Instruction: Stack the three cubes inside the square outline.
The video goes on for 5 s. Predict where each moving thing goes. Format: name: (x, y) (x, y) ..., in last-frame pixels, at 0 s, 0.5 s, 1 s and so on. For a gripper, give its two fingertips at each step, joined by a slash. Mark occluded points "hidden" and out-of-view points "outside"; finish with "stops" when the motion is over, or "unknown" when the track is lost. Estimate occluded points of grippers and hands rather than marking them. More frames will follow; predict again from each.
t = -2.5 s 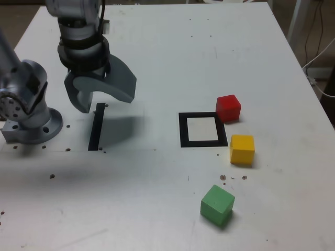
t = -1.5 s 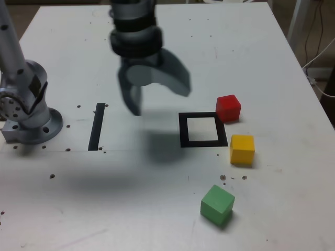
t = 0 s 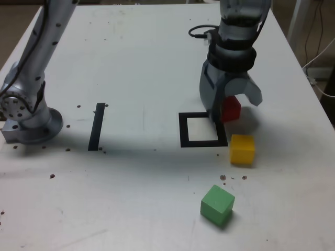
red cube: (228, 109) (225, 110) (221, 110) (208, 109) (196, 109) (198, 117) (200, 124) (201, 124) stops
gripper: (244, 113)/(216, 116) (227, 114)/(216, 116) (220, 113)/(214, 114) (193, 103)/(186, 104) (195, 114)/(188, 115) (199, 130)/(188, 129) (212, 128)/(192, 128) (233, 127)/(189, 126) (224, 102)/(179, 104) (246, 96)/(194, 98) (265, 139)/(212, 136)

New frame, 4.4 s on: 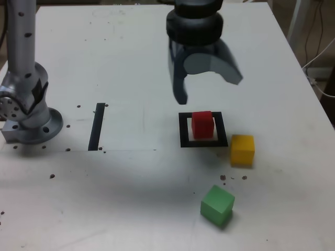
yellow cube: (242, 150) (242, 150) (242, 150) (242, 150) (242, 150) (243, 149) (234, 127) (209, 109) (208, 109) stops
gripper: (235, 93)/(185, 96) (266, 132)/(212, 130) (261, 161)/(213, 157) (266, 159)/(226, 157) (247, 156)/(229, 155) (242, 151)/(234, 151) (234, 132)/(228, 132) (208, 112)/(202, 112) (199, 106)/(192, 106) (204, 111)/(196, 111) (216, 114)/(198, 114)

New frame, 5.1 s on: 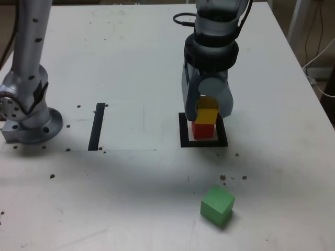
green cube: (217, 205) (217, 205) (217, 205) (217, 205) (217, 205) (217, 205) (217, 205) (215, 207) (217, 203) (213, 155) (206, 106)
gripper: (221, 114)/(198, 114) (232, 113)/(194, 113) (232, 107)/(183, 106) (228, 150)/(172, 148) (239, 187)/(181, 193) (245, 208)/(193, 216) (238, 202)/(198, 209) (228, 212)/(196, 216) (209, 209)/(200, 210) (221, 171)/(212, 172) (204, 114)/(195, 113)

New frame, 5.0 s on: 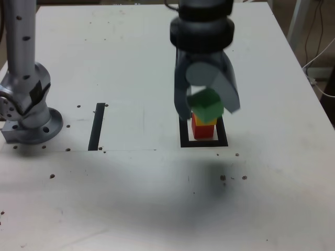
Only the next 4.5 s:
green cube: (206, 106) (201, 93) (202, 95) (200, 92) (203, 96) (204, 98) (207, 99) stops
gripper: (204, 114)/(195, 113) (199, 100)/(191, 99) (201, 101)/(192, 99) (207, 99)/(192, 97) (209, 104)/(192, 101) (218, 108)/(195, 104) (241, 109)/(191, 100) (237, 97)/(186, 90) (195, 91)/(144, 80) (136, 102)/(91, 88)

